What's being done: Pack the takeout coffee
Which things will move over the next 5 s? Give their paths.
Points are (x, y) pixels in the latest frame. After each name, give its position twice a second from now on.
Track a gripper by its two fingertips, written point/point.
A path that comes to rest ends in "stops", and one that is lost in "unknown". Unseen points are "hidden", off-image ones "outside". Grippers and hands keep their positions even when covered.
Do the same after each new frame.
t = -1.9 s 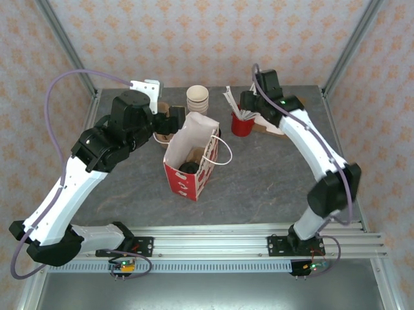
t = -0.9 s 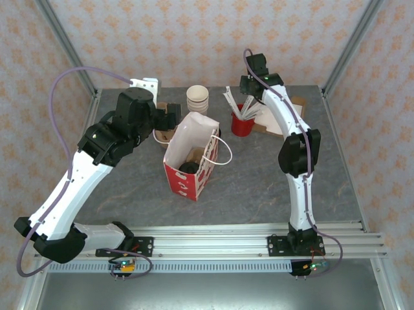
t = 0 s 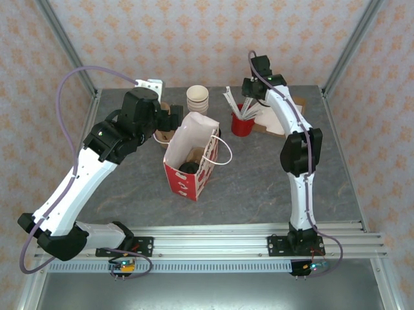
paper-wrapped straw: (246, 107) (244, 107) (241, 96) (220, 99) (194, 134) (201, 144) stops
white paper napkin: (279, 116) (279, 116) (279, 116) (279, 116) (279, 116) (279, 116) (279, 117) (279, 117) (279, 117) (279, 116) (287, 103)
robot's left gripper: (151, 105)/(177, 108) (151, 105)/(177, 108) (152, 110)/(178, 113) (139, 116)/(163, 115) (138, 121)/(162, 119) (147, 123)/(170, 123) (152, 122)/(174, 122) stops
robot's right gripper: (247, 90)/(253, 91) (246, 89)/(249, 90) (247, 76)/(248, 76) (222, 73)/(222, 72) (188, 120)/(192, 118) (270, 94)/(283, 97) (282, 107)/(292, 112) (279, 114)/(288, 118) (281, 117)/(285, 119) (283, 116)/(284, 117) (299, 93)/(300, 93)

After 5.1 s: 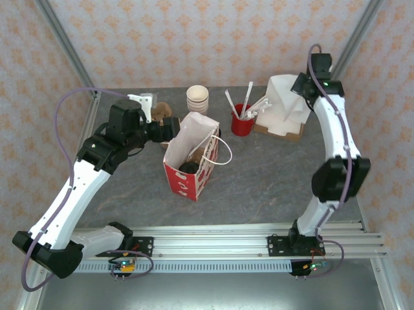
white paper napkin: (289, 99) (287, 82) (254, 90) (253, 97) (255, 102) (254, 104) (248, 107) (251, 107) (247, 106) (214, 101) (200, 118)
robot's left gripper: (154, 121)/(176, 121) (169, 103)/(189, 106) (191, 75)/(210, 83) (223, 68)/(238, 77) (237, 89)/(241, 90) (225, 86)/(228, 88) (212, 84)/(226, 89) (228, 100)/(232, 101) (226, 98)/(226, 98) (188, 92)/(188, 92) (195, 111)/(195, 111)
robot's right gripper: (305, 87)/(305, 87) (294, 70)/(294, 70) (267, 79)/(267, 79) (262, 83)/(262, 83) (261, 88)/(261, 88) (263, 90)/(264, 90) (257, 94)/(257, 94) (257, 91)/(257, 91) (260, 93)/(261, 92) (260, 99)/(272, 98) (259, 103)/(270, 103)

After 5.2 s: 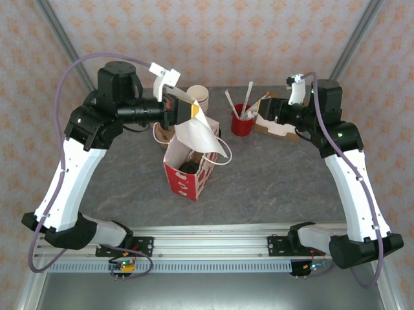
white paper napkin: (195, 125) (202, 125) (196, 127) (184, 131) (181, 134) (181, 138) (185, 147) stops
robot's left gripper: (198, 108)/(198, 108) (188, 109)/(188, 109) (169, 111)/(169, 111) (155, 119)/(155, 119) (147, 118)/(147, 118) (176, 129)/(176, 129) (170, 134)/(183, 143) (148, 126)/(165, 129) (111, 130)/(135, 124) (100, 164)/(122, 154) (115, 150)/(138, 145)
robot's right gripper: (259, 104)/(270, 104) (257, 104)/(269, 104) (257, 104)/(268, 104) (257, 103)/(268, 104) (257, 102)/(267, 103) (256, 102)/(267, 103) (251, 108)/(261, 108) (259, 120)/(271, 121) (268, 136)/(289, 141) (283, 139)/(306, 148) (288, 143)/(310, 151)

